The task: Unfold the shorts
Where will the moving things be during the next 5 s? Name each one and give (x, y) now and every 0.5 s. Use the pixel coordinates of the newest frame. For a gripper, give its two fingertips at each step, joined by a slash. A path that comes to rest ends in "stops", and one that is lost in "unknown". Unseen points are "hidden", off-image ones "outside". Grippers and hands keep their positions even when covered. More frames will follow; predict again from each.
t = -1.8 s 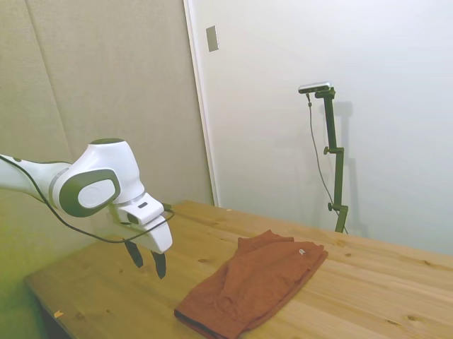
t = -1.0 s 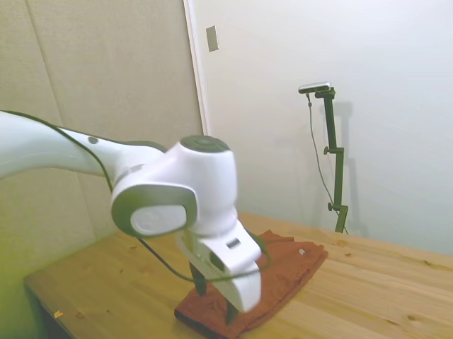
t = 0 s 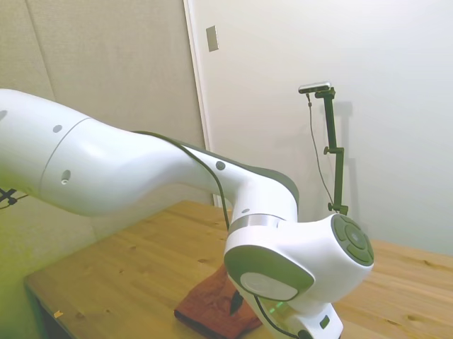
rust-orange shorts: (252, 283) (252, 283) (252, 283) (252, 283) (250, 283) (242, 281) (235, 280) stops
gripper: outside/(235, 313) (249, 337)/(225, 305) (246, 334)/(226, 306) (241, 328)/(230, 313) (238, 324)/(237, 323) (221, 278)/(221, 278) (183, 235)/(183, 235) (164, 245)/(164, 245) (188, 241)/(178, 235) (265, 259)/(247, 245) (287, 281)/(274, 262)

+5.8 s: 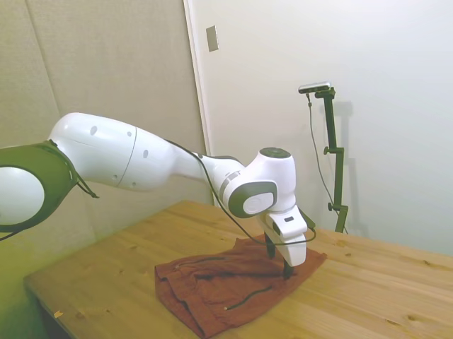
rust-orange shorts: (234, 282) (234, 282) (234, 282) (234, 282) (235, 281) (235, 277) (233, 274) stops
gripper: (288, 276)/(274, 256) (287, 279)/(276, 263) (284, 274)/(280, 267) (281, 271)/(281, 271) (255, 243)/(255, 243) (233, 211)/(233, 211) (218, 202)/(218, 202) (205, 201)/(205, 200) (225, 202)/(218, 199) (234, 193)/(218, 189) (204, 199)/(182, 193)

